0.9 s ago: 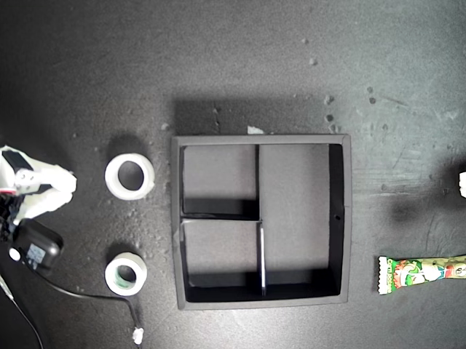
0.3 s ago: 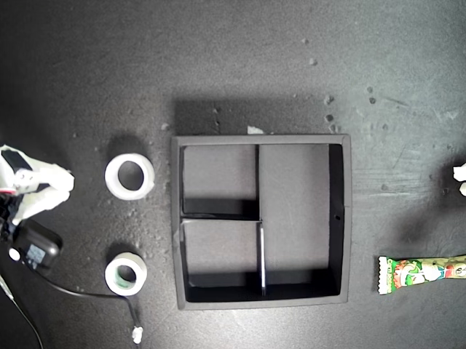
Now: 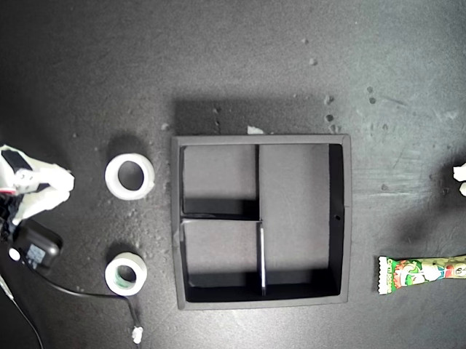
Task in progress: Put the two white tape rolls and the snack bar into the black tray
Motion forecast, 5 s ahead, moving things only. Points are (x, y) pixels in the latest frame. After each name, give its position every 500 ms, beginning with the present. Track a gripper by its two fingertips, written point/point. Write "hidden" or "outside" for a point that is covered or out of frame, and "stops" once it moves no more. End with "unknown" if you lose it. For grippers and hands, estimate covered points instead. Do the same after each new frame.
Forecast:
thin white tape roll: (130, 177) (130, 177) (130, 177) (130, 177) (129, 177) (132, 173) (157, 162) (223, 176) (226, 182) (218, 187) (216, 188)
left gripper: (72, 182)/(68, 194) (71, 181)/(67, 195) (91, 197)/(86, 213) (118, 191)/(98, 218) (132, 178)/(100, 209) (136, 172)/(114, 188) (158, 170)/(150, 181) (229, 187)/(237, 205) (194, 211)/(190, 239) (142, 237)/(122, 274) (135, 271)/(110, 298)
right gripper: (454, 173)/(461, 189) (451, 142)/(453, 163) (438, 172)/(439, 187) (437, 148)/(434, 187) (440, 126)/(435, 184) (440, 154)/(436, 196) (447, 201)/(445, 210) (452, 211)/(450, 220) (441, 236)/(445, 260) (428, 264)/(438, 305) (426, 253)/(433, 293)

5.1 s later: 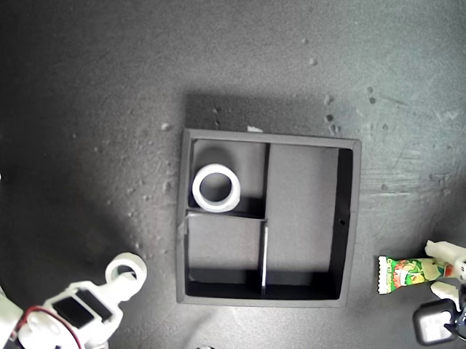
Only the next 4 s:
wide white tape roll: (126, 274) (126, 274) (122, 275) (118, 277) (153, 272) (198, 266) (233, 254) stops
green wrapped snack bar: (447, 269) (444, 277) (423, 263) (402, 249) (370, 232) (336, 216) (314, 207) stops
left gripper: (135, 278)/(110, 302) (126, 273)/(114, 287) (123, 275)/(111, 288) (119, 277)/(108, 289) (157, 274)/(144, 285) (204, 269)/(189, 278) (237, 270)/(211, 281) (94, 193)/(87, 211) (70, 179)/(66, 193)
right gripper: (427, 249)/(432, 288) (431, 262)/(434, 289) (402, 262)/(409, 281) (373, 262)/(384, 272) (355, 257)/(367, 264) (340, 250)/(352, 256) (355, 235)/(360, 244) outside outside

